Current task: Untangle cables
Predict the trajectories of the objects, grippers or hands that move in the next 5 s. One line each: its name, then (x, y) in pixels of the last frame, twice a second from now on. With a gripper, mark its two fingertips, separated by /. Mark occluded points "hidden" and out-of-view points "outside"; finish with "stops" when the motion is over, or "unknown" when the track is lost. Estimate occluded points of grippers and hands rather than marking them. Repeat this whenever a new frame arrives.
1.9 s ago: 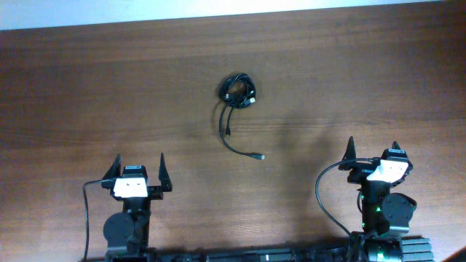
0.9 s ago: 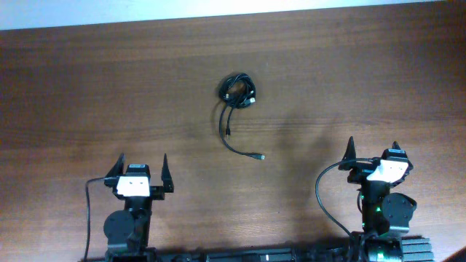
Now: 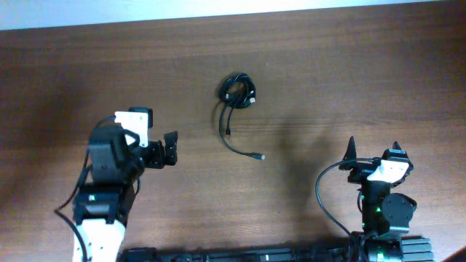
black cable with large plug: (236, 106) (236, 106) (236, 106) (236, 106) (217, 130) (210, 140) (210, 141) (216, 139) (228, 135) (235, 137) (232, 136)
black cable with small silver plug: (236, 98) (236, 98) (236, 98) (236, 98) (215, 120) (206, 130) (206, 131) (214, 130) (227, 129) (235, 134) (231, 133)
thin black cable: (237, 91) (237, 91) (237, 91) (237, 91) (214, 114) (205, 123) (205, 124) (213, 124) (228, 122) (236, 127) (231, 126)
robot's left gripper: (140, 132)/(176, 134) (145, 99)/(180, 101) (175, 92)/(197, 89) (219, 86)/(232, 86) (192, 115)/(193, 115) (173, 118)/(195, 113) (192, 128)/(195, 128) (191, 112)/(192, 112) (206, 115)/(207, 114) (225, 126)/(226, 127) (228, 150)/(228, 151)
robot's right gripper: (352, 139)/(391, 143) (352, 139)/(391, 143) (352, 139)/(391, 143) (352, 139)/(391, 143) (352, 139)/(391, 143) (352, 139)/(391, 143) (352, 139)/(391, 143) (344, 138)/(380, 141) (317, 136)/(334, 137) (238, 133)/(242, 132) (239, 141)/(242, 139)

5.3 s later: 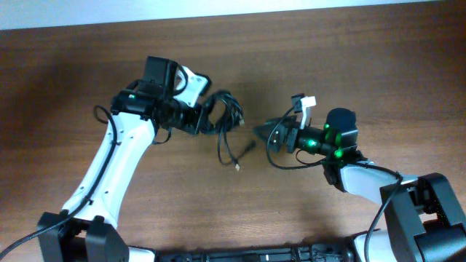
black cable with large plug: (225, 123) (221, 119) (230, 124) (240, 128) (238, 129) (237, 134) (245, 147) (235, 146) (240, 138) (251, 137) (257, 137)
black cable with small silver plug: (224, 119) (220, 115) (230, 120) (240, 126) (237, 127) (236, 131) (245, 146) (234, 143) (238, 137) (249, 140) (253, 144)
thin black cable: (223, 112) (219, 109) (230, 115) (242, 121) (237, 122) (236, 127) (245, 142) (234, 139) (237, 137) (245, 146) (246, 153)
robot's left gripper: (208, 121)/(209, 122) (210, 117)/(211, 118) (222, 120)/(222, 120) (241, 140)/(241, 140) (197, 121)/(197, 121) (234, 139)/(234, 139) (235, 149)/(235, 149) (224, 146)/(224, 146) (223, 141)/(223, 141) (232, 148)/(232, 148) (237, 162)/(237, 162)
robot's right gripper: (255, 129)/(266, 123) (228, 138)/(234, 134) (222, 133)/(222, 133) (241, 120)/(241, 119) (229, 119)/(240, 113) (238, 107)/(245, 106) (302, 69)/(304, 69) (273, 112)/(282, 108) (247, 115)/(258, 106) (237, 102)/(249, 94) (295, 76)/(313, 80)

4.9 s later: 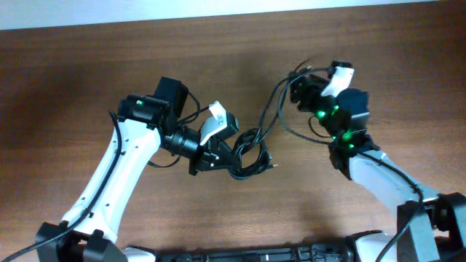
black cable with large plug: (261, 136) (242, 142) (233, 138) (228, 133) (225, 130) (214, 124) (200, 135) (189, 144) (188, 145) (189, 145) (196, 143)
black cable with small silver plug: (257, 142) (234, 151) (227, 148) (222, 145) (216, 141) (201, 132) (193, 146) (186, 157) (184, 158) (185, 158) (190, 158)
thin black cable: (250, 154) (229, 150) (220, 144) (215, 140) (211, 134) (195, 125) (186, 146) (179, 162) (176, 163) (176, 162) (179, 156)
robot's left gripper: (241, 164)/(241, 164) (222, 160)/(222, 160) (213, 155)/(213, 155) (209, 150)/(209, 150) (210, 140)/(210, 140) (182, 125)/(182, 125) (149, 149)/(149, 149) (157, 158)/(185, 143) (132, 163)/(162, 143) (160, 196)/(183, 168) (172, 157)/(172, 157)
robot's right gripper: (291, 75)/(308, 77) (285, 90)/(306, 94) (271, 94)/(289, 96) (233, 122)/(247, 137) (233, 129)/(238, 133) (233, 123)/(255, 129) stops

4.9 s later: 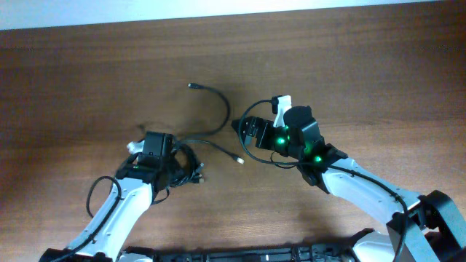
black cable with large plug: (193, 144) (206, 137) (206, 138) (213, 152) (215, 161) (212, 163) (211, 156) (209, 152) (211, 148) (215, 141) (218, 134)
black cable with small silver plug: (189, 159) (195, 154) (195, 155) (200, 167) (197, 164) (191, 155) (193, 139) (194, 134) (197, 132) (201, 126) (206, 120)
thin black cable: (178, 159) (186, 145) (186, 146) (194, 156) (197, 153) (193, 147) (196, 133) (197, 127) (200, 125) (205, 118) (210, 111)
robot's left gripper: (166, 173)/(166, 173) (154, 161)/(186, 148) (170, 192)/(193, 165) (180, 178)/(181, 177) (173, 160)/(174, 160) (174, 155)/(175, 155) (181, 146)/(188, 149) (175, 153)/(194, 122) (165, 130)/(166, 129) (173, 128)/(173, 127) (194, 106)/(195, 105)
robot's right gripper: (234, 124)/(255, 129) (234, 124)/(255, 129) (234, 124)/(255, 129) (234, 124)/(255, 129) (236, 121)/(259, 127) (222, 126)/(236, 112) (208, 142)/(208, 141) (212, 117)/(212, 117) (194, 142)/(211, 118) (188, 144)/(188, 144) (204, 137)/(204, 137)

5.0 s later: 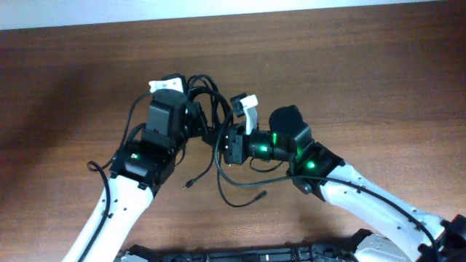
black cable with large plug: (218, 134) (229, 119) (213, 134) (239, 148) (232, 144) (240, 132) (235, 129) (230, 130) (225, 140) stops
black cable with small silver plug: (206, 120) (223, 114) (206, 131) (235, 148) (228, 143) (237, 132) (224, 129) (215, 124) (199, 130) stops
thin black cable: (210, 111) (230, 104) (210, 116) (240, 135) (233, 133) (238, 131) (224, 138) (223, 140) (240, 145) stops
robot's left gripper: (194, 106)/(195, 105) (228, 113)/(229, 113) (206, 114)/(206, 115) (238, 138)/(238, 138) (233, 137)/(233, 138) (240, 141)/(240, 141) (226, 130)/(226, 130) (218, 125)/(222, 128) (156, 105)/(188, 107) (120, 121)/(160, 118) (108, 140)/(151, 136)
robot's right gripper: (204, 137)/(204, 137) (220, 116)/(220, 116) (238, 119)/(243, 102) (231, 104)/(243, 84) (240, 116)/(247, 90) (244, 92)/(263, 82) (297, 94)/(324, 101) (289, 101)/(315, 107) (289, 102)/(315, 109) (288, 102)/(313, 108) (280, 90)/(304, 93)

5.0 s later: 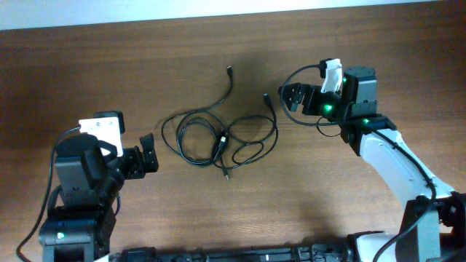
thin black cable: (240, 145) (240, 145) (240, 145) (240, 145) (240, 145) (240, 145) (240, 146) (240, 146) (241, 148) (242, 134) (276, 119)
robot's right gripper: (280, 90)/(304, 93) (258, 106)/(283, 104) (260, 108)/(286, 106) (252, 102)/(276, 98) (216, 151)/(246, 163) (220, 153)/(243, 163) (225, 165)/(236, 170) (224, 188)/(238, 172) (241, 188)/(248, 173) (237, 169)/(238, 168) (331, 48)/(332, 48)

